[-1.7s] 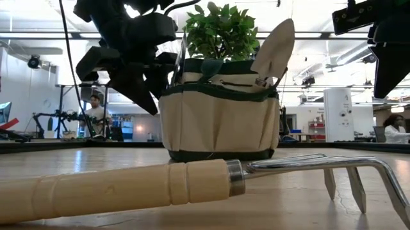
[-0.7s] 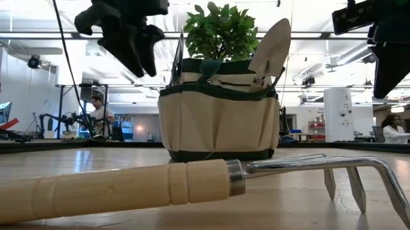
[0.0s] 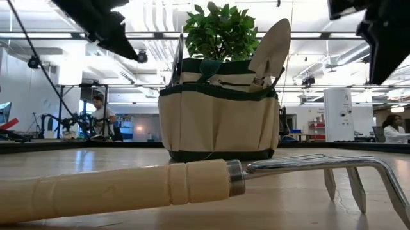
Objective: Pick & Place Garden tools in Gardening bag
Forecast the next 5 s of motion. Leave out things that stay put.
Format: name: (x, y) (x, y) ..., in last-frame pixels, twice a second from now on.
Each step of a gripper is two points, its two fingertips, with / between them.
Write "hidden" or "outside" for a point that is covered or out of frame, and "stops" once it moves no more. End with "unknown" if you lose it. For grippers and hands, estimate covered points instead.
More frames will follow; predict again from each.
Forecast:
wide metal trowel: (261, 76) (261, 76) (261, 76) (250, 77) (238, 76) (235, 76) stops
robot's left gripper: (133, 58)/(137, 60) (143, 41)/(149, 37) (145, 31)/(151, 27) (148, 35)/(153, 29) (150, 44)/(152, 38) (151, 40)/(152, 34) stops
robot's right gripper: (375, 85)/(374, 84) outside (322, 19)/(318, 26) (263, 50)/(260, 57) (219, 11)/(215, 45) (223, 62)/(228, 68) outside/(220, 5) outside (195, 19)/(204, 47) (193, 62)/(206, 91) (195, 206)/(207, 189)

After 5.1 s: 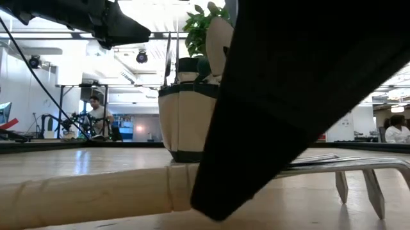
hand rake with wooden handle: (208, 187) (236, 179) (261, 34) (278, 13) hidden hidden (306, 5) (305, 7) (295, 19) (278, 9) hidden
robot's left gripper: (149, 41)/(150, 35) (149, 41)/(150, 36) (149, 42)/(150, 37) (149, 37)/(146, 27) (150, 34)/(146, 21) (153, 30)/(149, 17) (153, 30)/(149, 18) (153, 38)/(151, 28) (160, 22)/(156, 4) (196, 14)/outside outside
robot's right gripper: (204, 209)/(213, 193) (250, 210)/(249, 204) (282, 51)/(281, 58) (292, 15)/(292, 16) outside outside outside (302, 10)/(303, 10) (302, 36)/(300, 33) (280, 7)/(277, 3) outside

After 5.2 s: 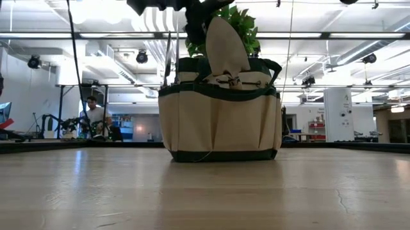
hand rake with wooden handle: hidden hidden hidden hidden hidden (211, 2) (220, 3) (229, 3) (237, 2) (246, 0) (250, 3)

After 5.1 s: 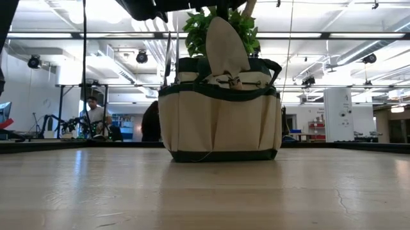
hand rake with wooden handle: (250, 3) (258, 5) (260, 4) (260, 4) (260, 4) (260, 4) (260, 4) (261, 5) (263, 6) (282, 10) (295, 19)
robot's left gripper: outside outside outside outside outside outside outside outside outside outside (228, 5)/outside
robot's right gripper: outside outside outside outside outside outside outside outside outside outside (286, 8)/(287, 10)

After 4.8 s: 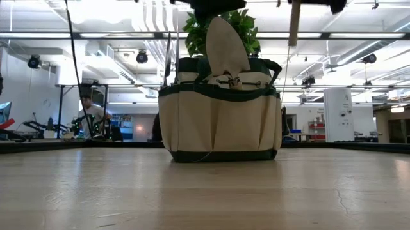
hand rake with wooden handle: (295, 13) (293, 29) (284, 34) (271, 45) (265, 59) (267, 66) (271, 72) (266, 84) (261, 94) (263, 99) (265, 102)
wide metal trowel: (233, 75) (233, 75) (233, 75) (233, 75) (233, 75) (233, 75) (233, 75) (233, 75) (218, 74) (214, 74) (213, 74)
narrow metal trowel: (167, 83) (167, 83) (167, 83) (167, 83) (167, 83) (167, 83) (167, 83) (167, 83) (155, 83) stops
beige and green gardening bag: (220, 111) (220, 111) (220, 111) (220, 111) (220, 111) (220, 111) (220, 111) (219, 111) (211, 110) stops
robot's left gripper: (245, 3)/outside (205, 11)/(206, 3) (195, 17)/(195, 8) stops
robot's right gripper: outside (282, 17)/(282, 19) (275, 22)/(274, 24) (261, 34)/(260, 36) (255, 52)/(255, 54) (253, 59)/(252, 61) (262, 64)/(261, 65) (260, 75)/(260, 76) (252, 89)/(252, 90) (254, 92)/(253, 93) (255, 94)/(254, 98)

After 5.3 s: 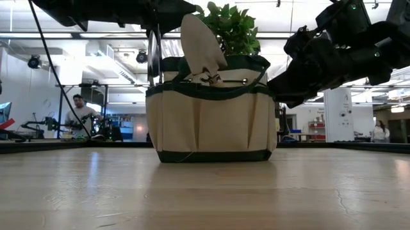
robot's right gripper: (255, 94)/(253, 98) (256, 81)/(254, 85) (271, 84)/(268, 88) (287, 89)/(284, 94) (316, 77)/(310, 86) (362, 11)/(351, 28) outside outside outside outside outside

